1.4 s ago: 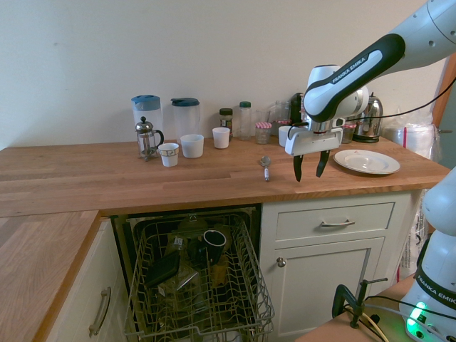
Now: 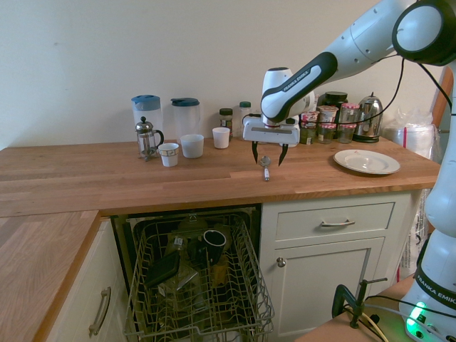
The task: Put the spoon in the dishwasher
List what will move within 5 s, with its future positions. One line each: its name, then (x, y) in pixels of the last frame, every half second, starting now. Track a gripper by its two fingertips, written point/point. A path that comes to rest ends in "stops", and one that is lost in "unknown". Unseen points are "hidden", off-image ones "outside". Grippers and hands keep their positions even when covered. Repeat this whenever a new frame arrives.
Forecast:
metal spoon with white handle: (266, 168) (266, 168) (266, 168) (266, 168) (264, 168) (262, 165) (253, 162) (248, 171) (233, 201) (233, 243) (231, 262)
robot gripper with black fingers: (256, 164)/(279, 166) (255, 169)/(276, 171) (255, 169)/(275, 172) (258, 170)/(271, 171) (261, 169)/(267, 169) (260, 167)/(265, 168) (252, 163)/(256, 163) (246, 171)/(251, 171) (231, 200)/(237, 200) (229, 242)/(235, 242) (228, 261)/(234, 261)

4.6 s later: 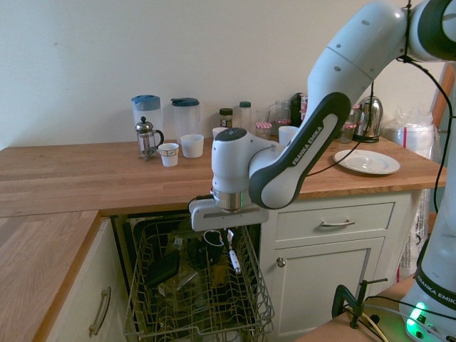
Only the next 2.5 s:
metal spoon with white handle: (233, 252) (231, 264) (229, 277) (225, 292) (220, 304) (220, 304)
robot gripper with black fingers: (229, 251)/(235, 250) (228, 264)/(234, 263) (226, 278)/(232, 277) (223, 286)/(232, 285) (216, 281)/(234, 279) (212, 273)/(234, 269)

